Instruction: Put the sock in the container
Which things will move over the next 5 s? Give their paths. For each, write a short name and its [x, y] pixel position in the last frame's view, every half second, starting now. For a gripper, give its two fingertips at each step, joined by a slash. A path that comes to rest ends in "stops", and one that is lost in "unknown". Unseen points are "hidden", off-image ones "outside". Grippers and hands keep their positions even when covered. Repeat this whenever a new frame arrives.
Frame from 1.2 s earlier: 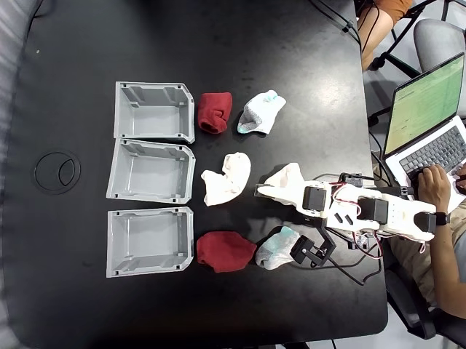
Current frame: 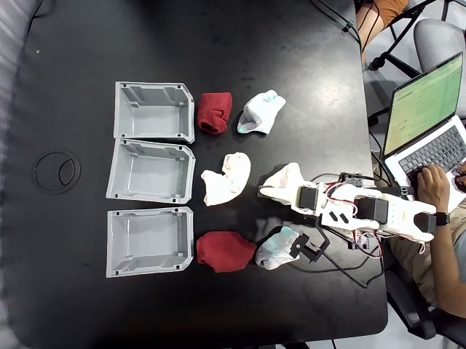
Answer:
dark red sock: [225, 252] [225, 252] [225, 252] [225, 252] [225, 252] [225, 252] [226, 251] [228, 249] [226, 244] [202, 245] [165, 242]
gripper: [259, 191]/[259, 191] [276, 200]/[276, 200] [275, 224]/[275, 224] [213, 250]/[213, 250] [216, 270]/[216, 270] [214, 266]/[215, 264] [214, 267]/[223, 243] [216, 258]/[227, 235] [216, 259]/[217, 258] [188, 269]/[188, 268] [130, 262]/[131, 261]

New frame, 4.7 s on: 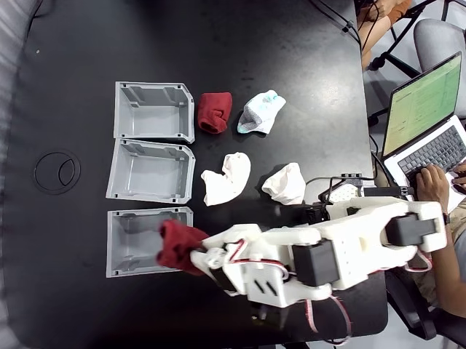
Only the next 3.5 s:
dark red sock: [184, 248] [151, 238] stops
gripper: [166, 272]/[167, 271] [128, 260]/[128, 259] [130, 257]/[142, 240] [156, 257]/[173, 233] [238, 254]/[238, 254] [345, 235]/[345, 235] [312, 209]/[312, 209] [271, 191]/[271, 191]

